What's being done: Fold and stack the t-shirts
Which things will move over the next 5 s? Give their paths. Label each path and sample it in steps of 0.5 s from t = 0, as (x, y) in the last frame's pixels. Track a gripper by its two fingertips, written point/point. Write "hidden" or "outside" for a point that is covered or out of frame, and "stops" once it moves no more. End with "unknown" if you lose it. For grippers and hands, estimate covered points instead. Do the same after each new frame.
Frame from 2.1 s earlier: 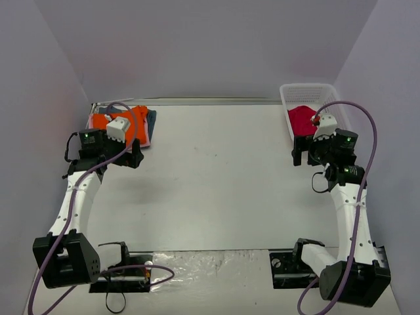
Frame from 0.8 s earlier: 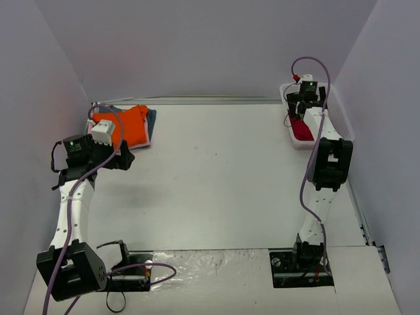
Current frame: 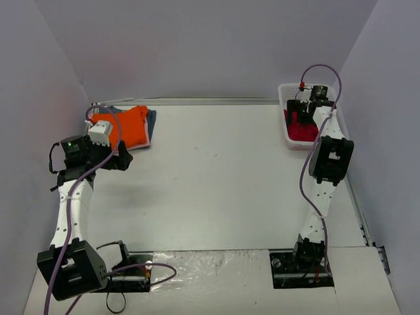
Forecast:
red t-shirt: (303, 124) (302, 127) (302, 129) (298, 119) (270, 114) (234, 152) (238, 176) (229, 186) stops
robot's left gripper: (111, 154)/(132, 157) (112, 155)/(132, 159) (112, 156)/(132, 159) (112, 155)/(132, 158) (112, 154)/(132, 158) (112, 154)/(132, 158) (114, 154)/(133, 158) (115, 155)/(134, 159) (142, 154)/(157, 163) (161, 147)/(173, 156) (171, 152)/(181, 159)
robot's right gripper: (286, 123)/(304, 123) (295, 126)/(299, 126) (298, 129)/(299, 129) (293, 112)/(294, 111) (259, 99)/(260, 98) (236, 135)/(237, 134) (226, 170)/(227, 167) (232, 204)/(235, 184) (246, 185)/(253, 172) (252, 174)/(257, 169) (247, 177)/(252, 173)

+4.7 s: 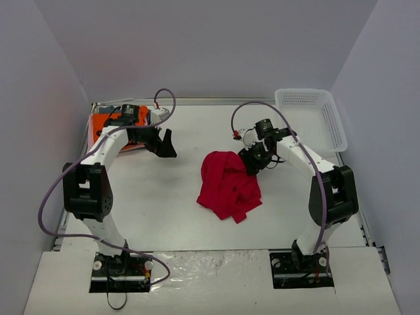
red t-shirt: (229, 186) (229, 186) (229, 186) (229, 186) (229, 186) (229, 186) (227, 173) (210, 175) (191, 187) (199, 191) (199, 191)
robot's left gripper: (166, 148)/(177, 156) (172, 155)/(183, 162) (181, 153)/(191, 160) (207, 160)/(212, 162) (212, 167)/(212, 167) (206, 165)/(210, 167) (203, 165)/(203, 165) (156, 108)/(156, 108) (165, 178)/(171, 195) (152, 170)/(164, 186) (150, 168)/(157, 172)
robot's right gripper: (249, 175)/(253, 171) (248, 178)/(251, 176) (254, 177)/(254, 177) (255, 181)/(255, 181) (256, 181)/(256, 181) (256, 182)/(256, 182) (262, 178)/(262, 178) (274, 132)/(274, 132) (277, 160)/(277, 160) (276, 161)/(276, 161) (274, 166)/(274, 166)

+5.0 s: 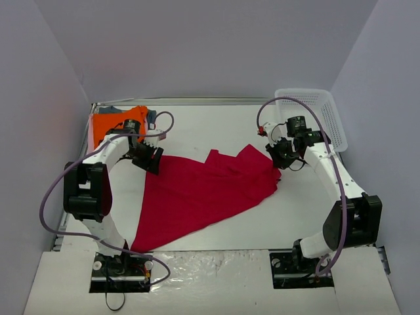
red t-shirt: (199, 191) (199, 191) (199, 191) (193, 186) (186, 178) (190, 172) (201, 178) stops
robot's left gripper: (150, 170)/(157, 174) (150, 161)/(157, 163) (149, 156)/(156, 158) (153, 158)/(153, 158) (136, 126)/(136, 126) (133, 151)/(133, 151) (136, 162)/(136, 162) (133, 165)/(133, 165) (128, 166)/(128, 166) stops
robot's right gripper: (274, 166)/(274, 166) (272, 170)/(272, 170) (272, 173)/(272, 173) (272, 174)/(272, 174) (276, 160)/(276, 160) (277, 184)/(287, 171) (266, 168)/(273, 161) (258, 154)/(264, 150) (249, 147)/(253, 145) (245, 150)/(249, 148) (242, 151)/(242, 151)

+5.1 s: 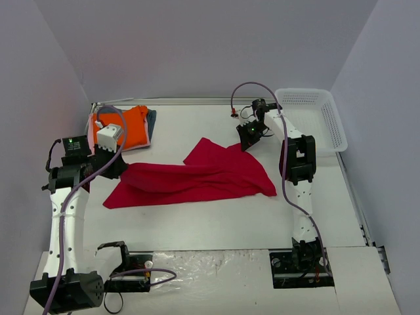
red t-shirt: (198, 178) (198, 175) (196, 162) (185, 168) (204, 171) (198, 166) (194, 125) (212, 138) (213, 168) (215, 176) (217, 177)
robot's left gripper: (126, 167)/(126, 167) (123, 161)/(123, 161) (120, 149)/(120, 149) (107, 149)/(107, 149) (91, 129)/(91, 129) (111, 112)/(111, 112) (117, 99)/(117, 99) (100, 126)/(100, 126) (114, 106)/(114, 106) (135, 127)/(153, 134) (123, 113)/(146, 124)
robot's right gripper: (242, 151)/(242, 151) (248, 141)/(248, 141) (261, 110)/(261, 110) (282, 129)/(282, 129) (303, 101)/(303, 101) (269, 88)/(269, 88) (276, 70)/(276, 70) (314, 94)/(314, 94) (289, 70)/(289, 70) (250, 116)/(266, 107) (261, 120)/(266, 117)

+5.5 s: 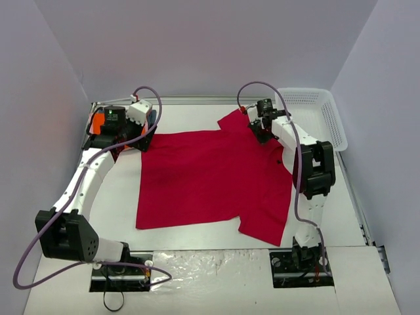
red t-shirt: (217, 177) (218, 175) (222, 172) (227, 170) stops
robot's left gripper: (127, 131)/(148, 142) (129, 137)/(150, 147) (131, 137)/(151, 147) (133, 138)/(153, 148) (132, 138)/(152, 150) (139, 153)/(155, 172) (149, 188)/(156, 210) (153, 196)/(157, 219) (154, 200)/(156, 223) (156, 202)/(156, 224) (156, 212)/(156, 212)
robot's right gripper: (261, 144)/(261, 144) (261, 146)/(261, 146) (266, 138)/(266, 138) (272, 136)/(272, 136) (266, 136)/(267, 135) (266, 142)/(274, 136) (279, 168)/(289, 160) stops

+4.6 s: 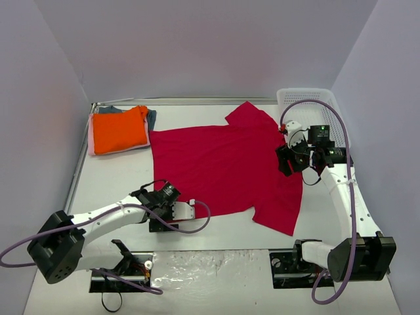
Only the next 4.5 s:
robot's left gripper: (156, 201)/(157, 224) (157, 211)/(157, 211) (157, 194)/(158, 196) (157, 202)/(157, 213) (154, 213)/(154, 224) (155, 215)/(155, 226) (155, 215)/(156, 223) (155, 219)/(155, 222) (156, 220)/(156, 220) (155, 198)/(155, 199)
robot's right gripper: (280, 169)/(291, 162) (281, 169)/(291, 162) (278, 175)/(287, 168) (278, 177)/(286, 170) (273, 178)/(282, 172) (272, 178)/(281, 171) (273, 178)/(281, 172) (276, 176)/(285, 169) (277, 176)/(285, 170) (274, 176)/(274, 176)

